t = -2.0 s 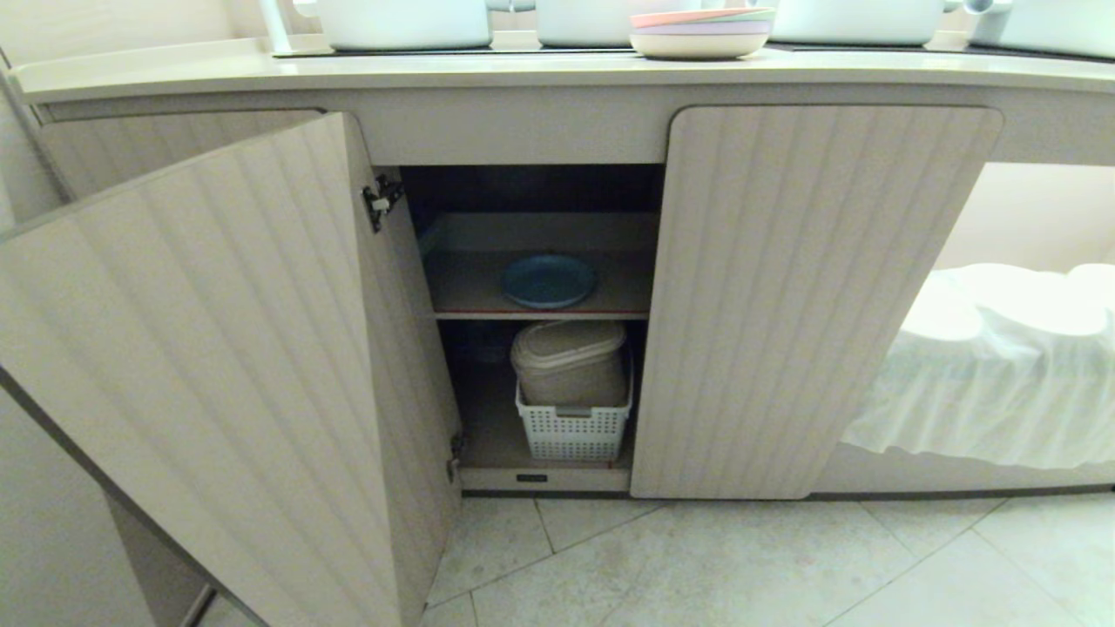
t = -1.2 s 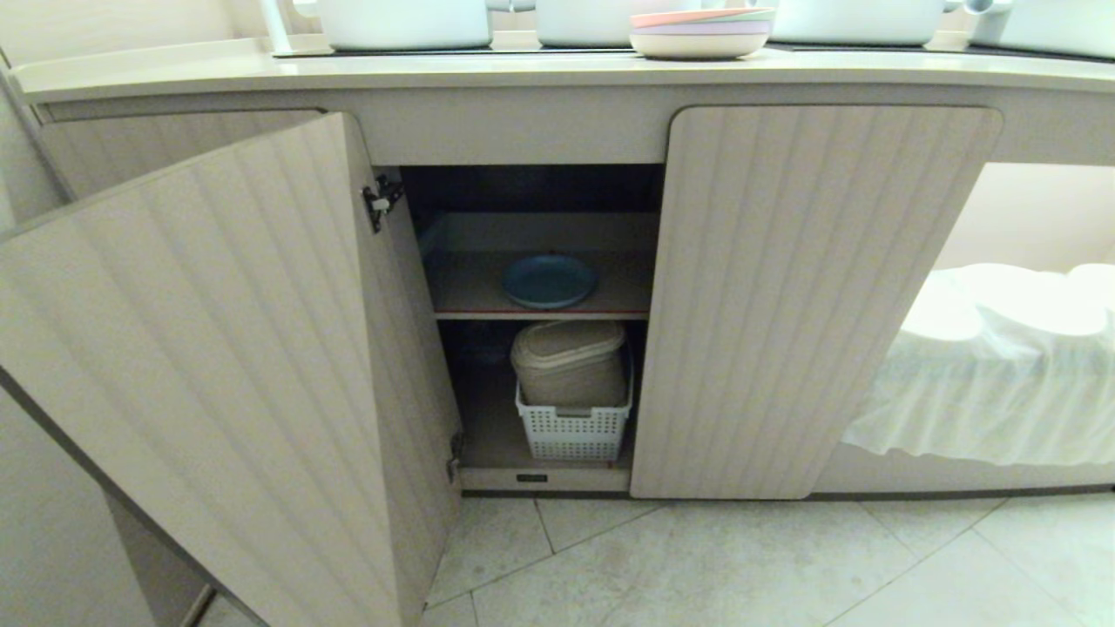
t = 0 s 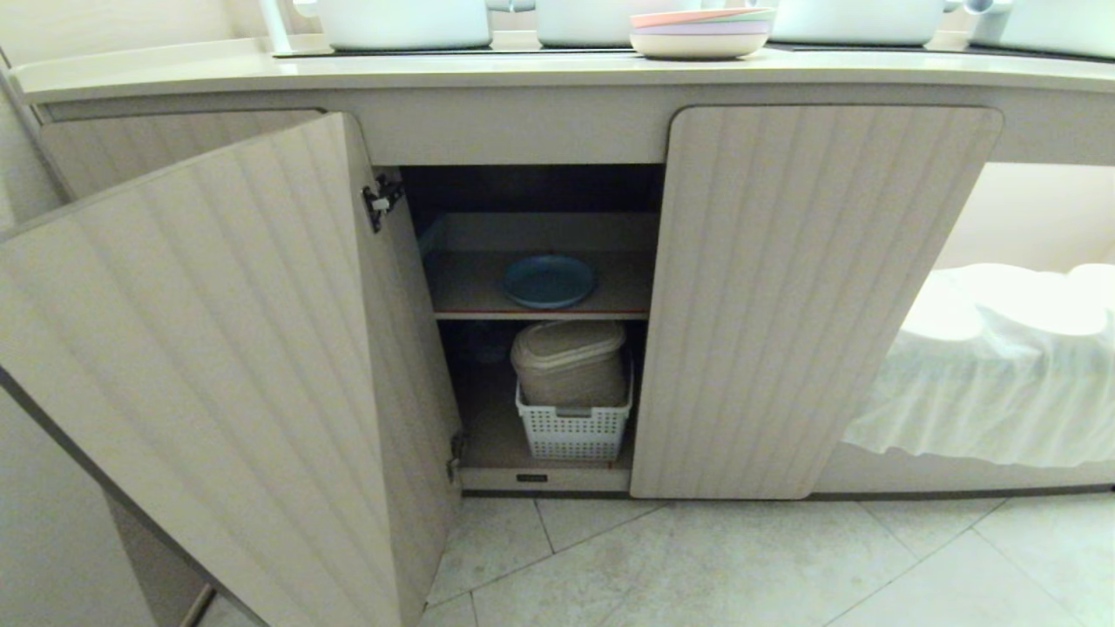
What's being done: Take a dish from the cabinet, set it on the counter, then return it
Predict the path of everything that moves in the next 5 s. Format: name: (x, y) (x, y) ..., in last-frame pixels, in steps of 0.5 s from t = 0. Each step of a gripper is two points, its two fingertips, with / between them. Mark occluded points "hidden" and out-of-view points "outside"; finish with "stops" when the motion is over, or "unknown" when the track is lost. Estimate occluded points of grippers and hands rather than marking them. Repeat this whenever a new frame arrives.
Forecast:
blue plate: (547, 280) (547, 280) (547, 280) (546, 280) (526, 279) (490, 280) (458, 280) (455, 280) (455, 280) (454, 283) (448, 296)

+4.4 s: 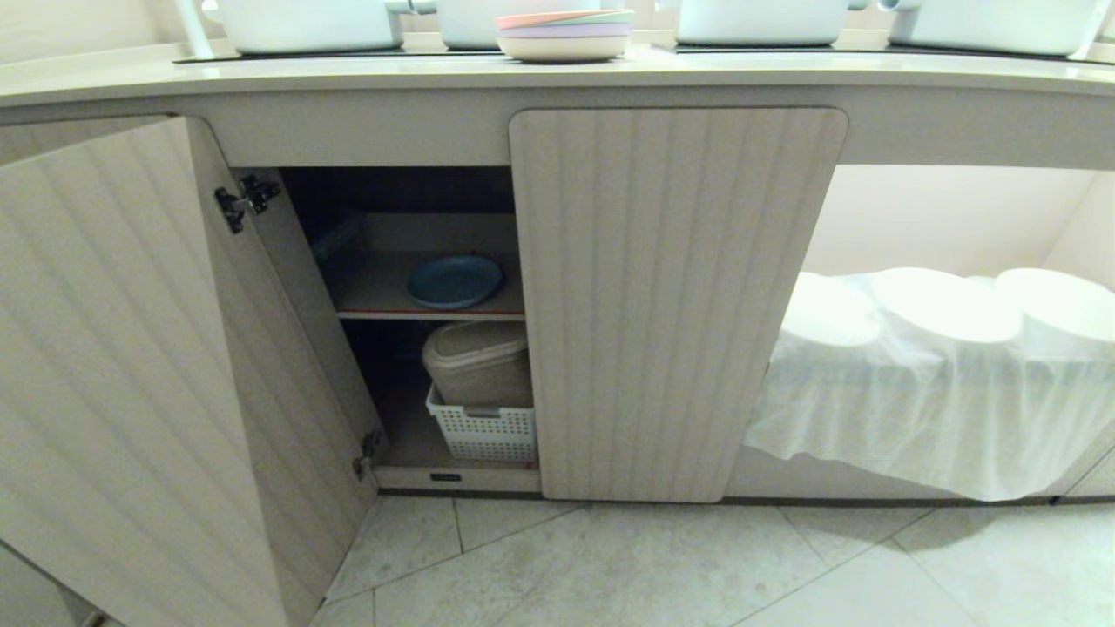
blue plate: (455, 280) (449, 293) (443, 307) (436, 323) (423, 352) (418, 364) stops
robot's left gripper: outside outside outside outside outside outside outside outside (123, 621)/(127, 622) (244, 523)/(246, 523) (324, 486)/(326, 487)

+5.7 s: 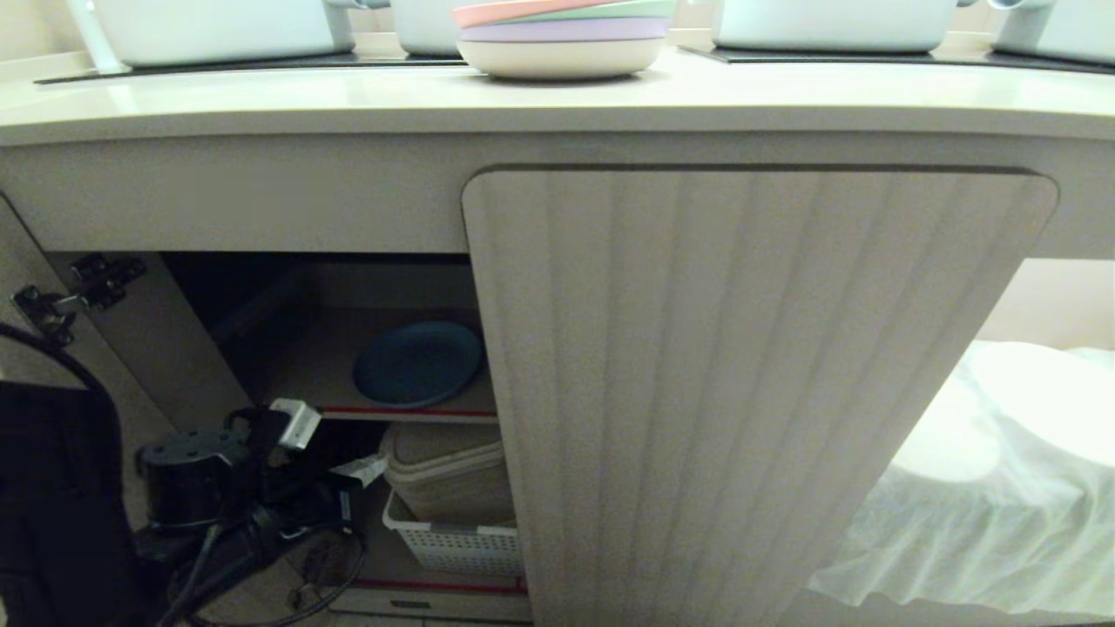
robot's left gripper: (370, 457)/(372, 457) (372, 440)/(374, 439) (374, 427)/(375, 427) (375, 411)/(377, 411) (379, 386)/(381, 385) (382, 374)/(383, 374) (387, 367)/(389, 367) (384, 370)/(385, 370) (366, 371)/(402, 372) (360, 375)/(409, 376) (352, 384)/(407, 383)

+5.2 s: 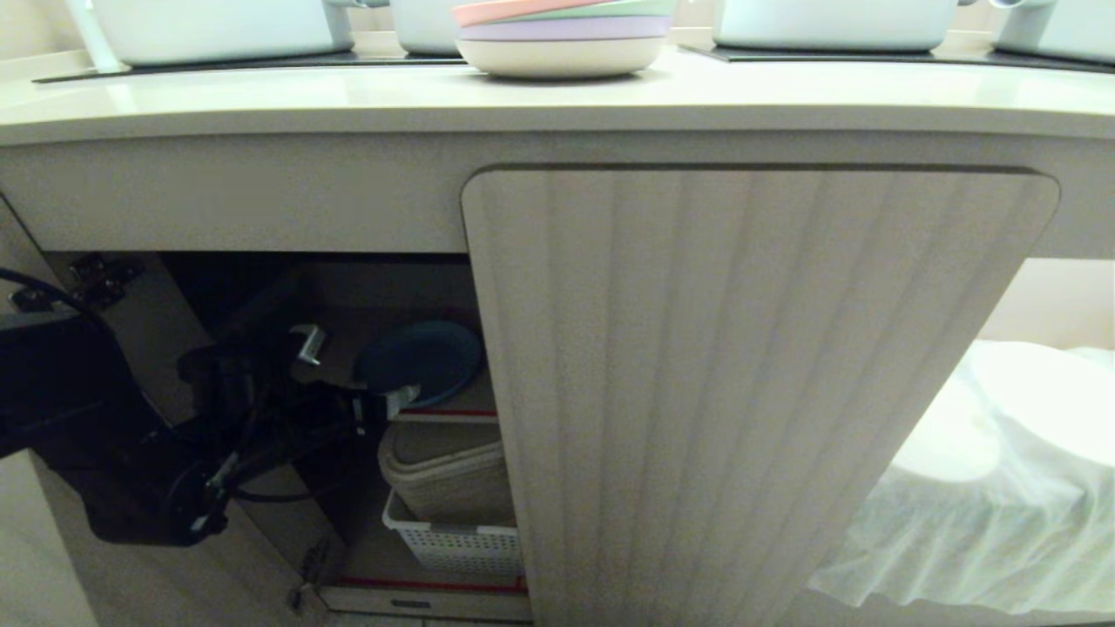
robot's left gripper: (351, 388)/(407, 385) (348, 388)/(405, 378) (341, 383)/(398, 368) (329, 383)/(386, 366) (324, 388)/(380, 369) (317, 394)/(374, 373) (318, 397)/(375, 376) (319, 396)/(376, 374) stops

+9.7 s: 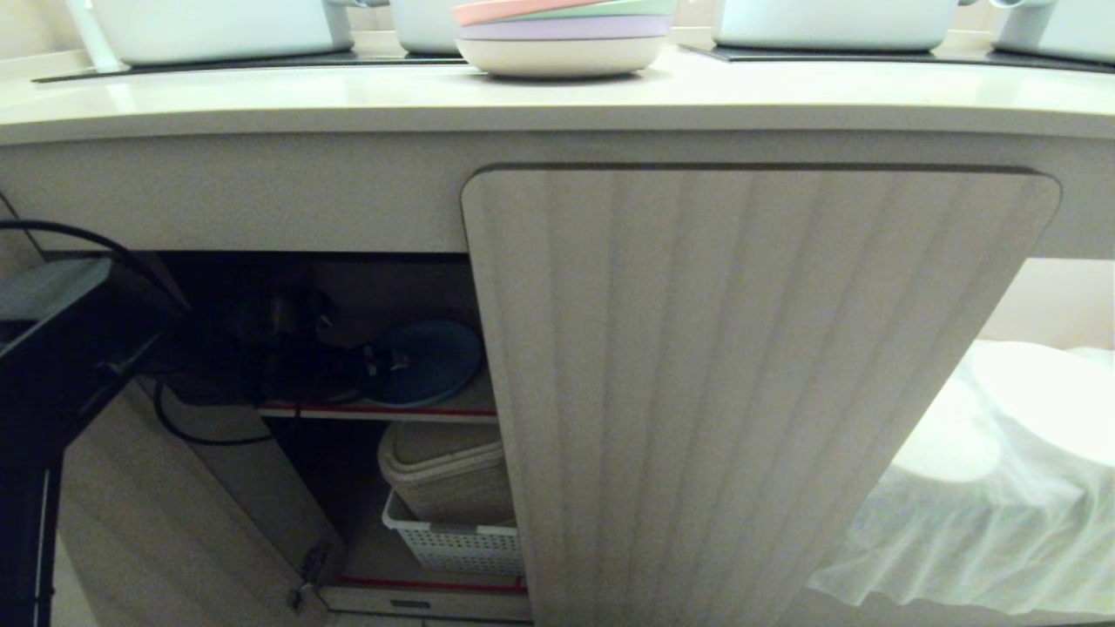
robot's left gripper: (340, 386)/(397, 362) (337, 385)/(394, 363) (333, 386)/(391, 364) (328, 384)/(387, 363) (326, 386)/(385, 367) (336, 384)/(375, 372) (356, 378)/(361, 377) (355, 378)/(360, 377) (354, 384)/(359, 382) (352, 387)/(356, 386) (347, 390)/(352, 389)

